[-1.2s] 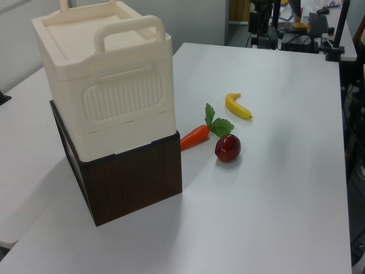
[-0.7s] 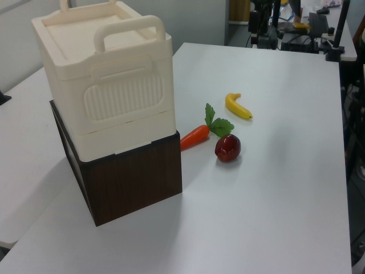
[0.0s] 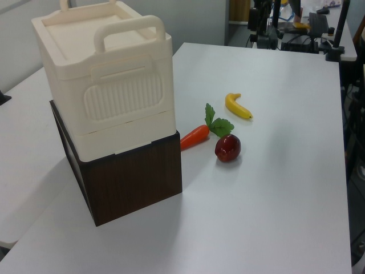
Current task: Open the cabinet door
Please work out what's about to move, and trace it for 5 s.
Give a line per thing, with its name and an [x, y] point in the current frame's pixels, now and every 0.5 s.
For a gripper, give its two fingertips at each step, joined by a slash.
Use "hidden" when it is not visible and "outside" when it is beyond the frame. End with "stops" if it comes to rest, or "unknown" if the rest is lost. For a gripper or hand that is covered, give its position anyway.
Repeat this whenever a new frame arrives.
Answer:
gripper: [265, 31]/[256, 42] [260, 30]/[252, 41] [251, 29]/[244, 40] [246, 30]/[241, 42] [232, 30]/[231, 43] [212, 35]/[216, 48] [200, 48]/[209, 61] [187, 60]/[198, 75] [178, 63]/[189, 77] [174, 66]/[180, 75] [169, 72]/[174, 80]

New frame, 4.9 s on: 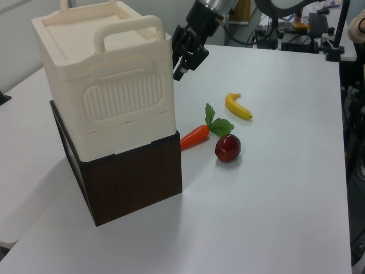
cream cabinet door: hidden hidden hidden [152, 64] [155, 64] [159, 63] [161, 61] [162, 61] [169, 55] [165, 41] [160, 38]
gripper: [169, 70]/[175, 80] [170, 75]/[173, 80] [171, 77]/[172, 79] [178, 76]/[180, 78] [191, 71]/[195, 77] [204, 39]/[214, 50] [198, 23]/[210, 36] [182, 48]/[196, 63] [188, 44]/[196, 57] [212, 36]/[215, 47] [230, 46]/[228, 57]

